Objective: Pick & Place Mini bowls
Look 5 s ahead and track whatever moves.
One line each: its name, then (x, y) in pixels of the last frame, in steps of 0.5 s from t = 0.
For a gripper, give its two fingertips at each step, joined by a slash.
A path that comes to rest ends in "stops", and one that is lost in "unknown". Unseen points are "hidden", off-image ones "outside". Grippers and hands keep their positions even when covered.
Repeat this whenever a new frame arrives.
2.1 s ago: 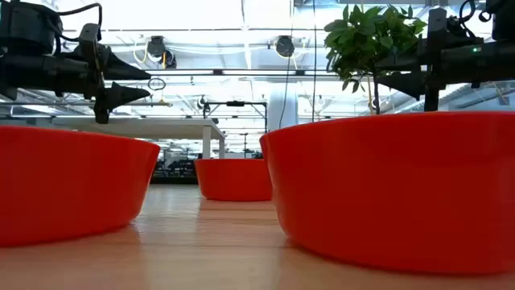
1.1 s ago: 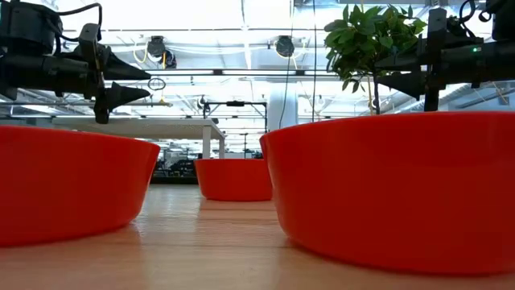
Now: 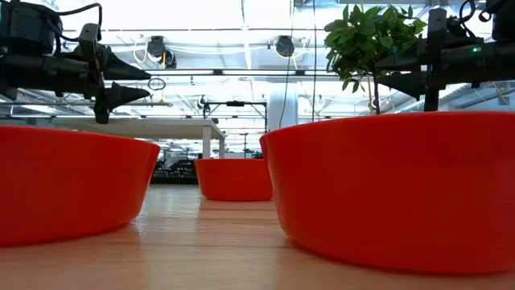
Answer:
robot's left gripper: (152, 93)/(152, 78) (152, 93)/(152, 78) (152, 93)/(152, 78) (152, 93)/(152, 78) (152, 93)/(152, 78) (152, 72)/(150, 55) (153, 67)/(150, 50) (87, 123)/(84, 112) (74, 162)/(82, 165) (60, 183)/(67, 190) (84, 159)/(84, 159)

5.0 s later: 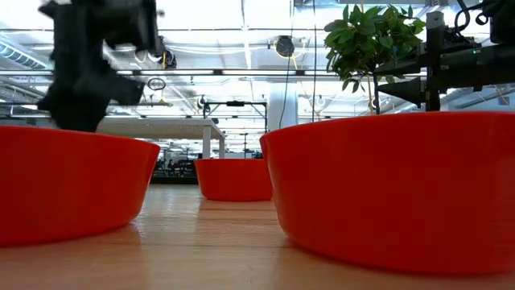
robot's left gripper: (84, 159)/(84, 159) (184, 51)/(185, 50) (143, 104)/(143, 104) (132, 127)/(133, 127) (129, 118)/(134, 120) (142, 79)/(150, 76) (135, 35)/(136, 14) outside outside outside outside
robot's right gripper: (380, 93)/(383, 106) (380, 94)/(383, 106) (380, 94)/(383, 106) (380, 94)/(383, 106) (380, 94)/(383, 106) (380, 94)/(383, 106) (380, 94)/(383, 106) (380, 99)/(383, 111) (380, 102)/(382, 114) stops

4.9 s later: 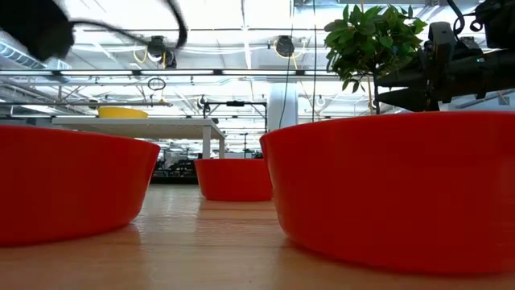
yellow mini bowl: hidden hidden hidden (122, 96) (123, 103) stops
robot's left gripper: outside (110, 26)/(110, 25) (145, 67)/(145, 67) (132, 101)/(132, 101) (130, 104)/(130, 104) (128, 103)/(131, 105) (150, 84)/(158, 85) (165, 67)/(169, 54) (105, 48)/(90, 20) (63, 90)/(16, 68) (53, 164)/(6, 165)
robot's right gripper: (381, 106)/(383, 117) (381, 107)/(383, 118) (381, 109)/(384, 119) (383, 110)/(387, 120) (383, 110)/(388, 121) (383, 110)/(387, 121) (383, 110)/(388, 121) (383, 111)/(388, 121) (383, 111)/(387, 121) (384, 118)/(389, 127) (384, 122)/(390, 130)

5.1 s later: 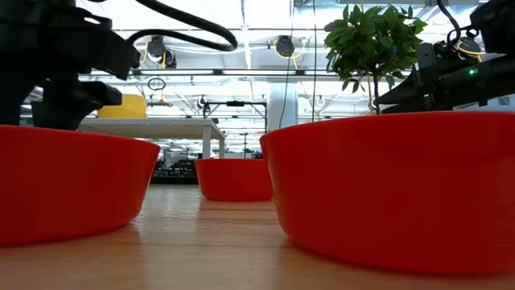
teal bowl: hidden (86, 121) (113, 103) (151, 81) (144, 102) stops
robot's left gripper: (49, 173)/(4, 176) (43, 161)/(39, 161) (157, 42)/(156, 41) (154, 79)/(154, 79) (145, 99)/(145, 99) (145, 99)/(145, 99) (154, 83)/(156, 82) (214, 51)/(218, 46) (248, 102)/(250, 101) (269, 154)/(271, 157) (269, 185)/(271, 188)
robot's right gripper: (384, 122)/(390, 131) (385, 123)/(390, 131) (384, 122)/(390, 131) (384, 122)/(390, 131) (384, 122)/(390, 130) (385, 123)/(390, 131) (385, 123)/(390, 131) (383, 118)/(388, 127) (375, 94)/(380, 102) (373, 93)/(377, 103) (373, 91)/(376, 102)

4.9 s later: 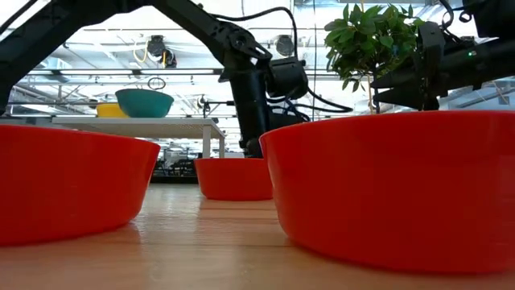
yellow mini bowl: hidden hidden (225, 63) (145, 64) (118, 89) (119, 103) stops
robot's left gripper: (269, 183)/(272, 188) (276, 147)/(276, 147) (231, 54)/(232, 54) (156, 73)/(156, 73) (128, 100)/(128, 100) (131, 114)/(131, 114) (133, 106)/(138, 109) (149, 81)/(155, 81) (193, 44)/(197, 37) (201, 27)/(204, 17) (201, 17)/(203, 5)
robot's right gripper: (373, 91)/(376, 102) (373, 92)/(376, 102) (368, 79)/(369, 91) (350, 95)/(352, 102) (342, 99)/(346, 107) (342, 100)/(346, 107) (345, 103)/(348, 111) (363, 98)/(361, 106) (410, 163)/(392, 163) (398, 190)/(391, 187) (347, 153)/(347, 153)

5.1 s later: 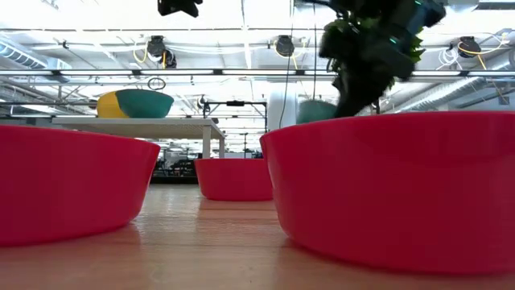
teal bowl: (333, 130) (291, 150) (273, 161) hidden hidden hidden hidden hidden (256, 174) stops
red mini bowl: (237, 179) (237, 179) (237, 179) (237, 179) (237, 179) (237, 179) (237, 179) (237, 159) (237, 130) (246, 72) (214, 102)
robot's left gripper: (199, 17)/(201, 5) (200, 13)/(200, 0) (199, 12)/outside (191, 16)/(191, 2) (177, 33)/(175, 20) (216, 76)/(206, 69) (214, 117)/(197, 119) (217, 166)/(203, 173) (211, 146)/(210, 147) (251, 59)/(251, 59) (218, 99)/(218, 99)
robot's right gripper: (330, 137)/(330, 137) (286, 157)/(286, 157) (266, 176)/(266, 176) (257, 168)/(261, 168) (291, 91)/(295, 96) (332, 41)/(337, 52) (340, 47)/(343, 62) (340, 51)/(344, 66) stops

